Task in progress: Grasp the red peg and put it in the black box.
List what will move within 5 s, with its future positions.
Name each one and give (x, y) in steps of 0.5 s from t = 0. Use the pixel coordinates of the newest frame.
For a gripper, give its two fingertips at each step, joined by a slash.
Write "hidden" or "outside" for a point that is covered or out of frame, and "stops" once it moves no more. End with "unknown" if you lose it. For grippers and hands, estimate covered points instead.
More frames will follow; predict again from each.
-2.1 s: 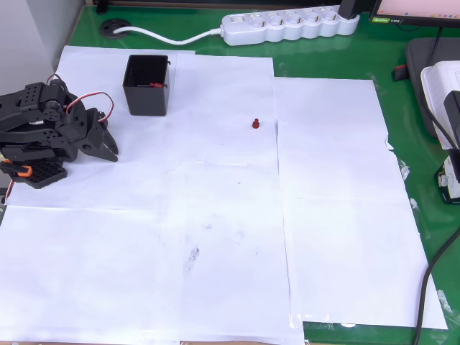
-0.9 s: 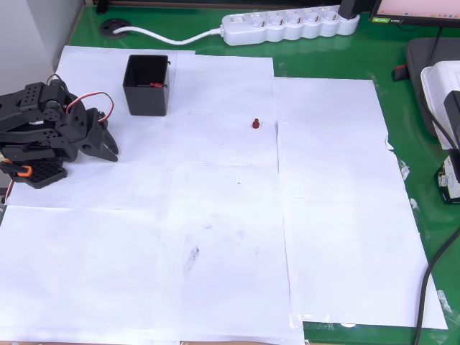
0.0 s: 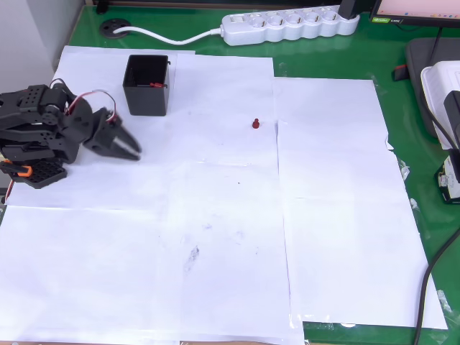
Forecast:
black robot gripper: (139, 159)/(141, 152) (175, 155)/(176, 148) (190, 178)/(190, 171) (210, 180)/(211, 172) (217, 161)/(214, 151) (225, 158)/(217, 129) (238, 155)/(226, 119) (251, 151)/(233, 111) (262, 139)/(240, 101) (262, 136)/(239, 99) (261, 132)/(238, 96)

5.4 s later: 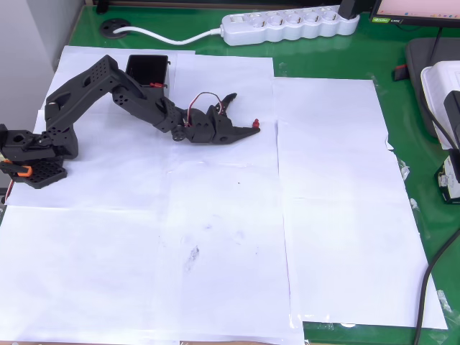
red peg: (256, 124) (256, 124) (256, 124) (255, 121) (257, 106) (232, 76) (164, 55) (148, 64) hidden hidden hidden
black robot gripper: (260, 129)/(236, 93) (260, 128)/(235, 93) (260, 128)/(238, 95) (259, 126)/(253, 114) (260, 111)/(258, 104) (234, 81)/(232, 74) (165, 62)/(163, 56) (146, 72)/(145, 64) (146, 81)/(144, 68) (147, 79)/(144, 62) (152, 82)/(147, 60)

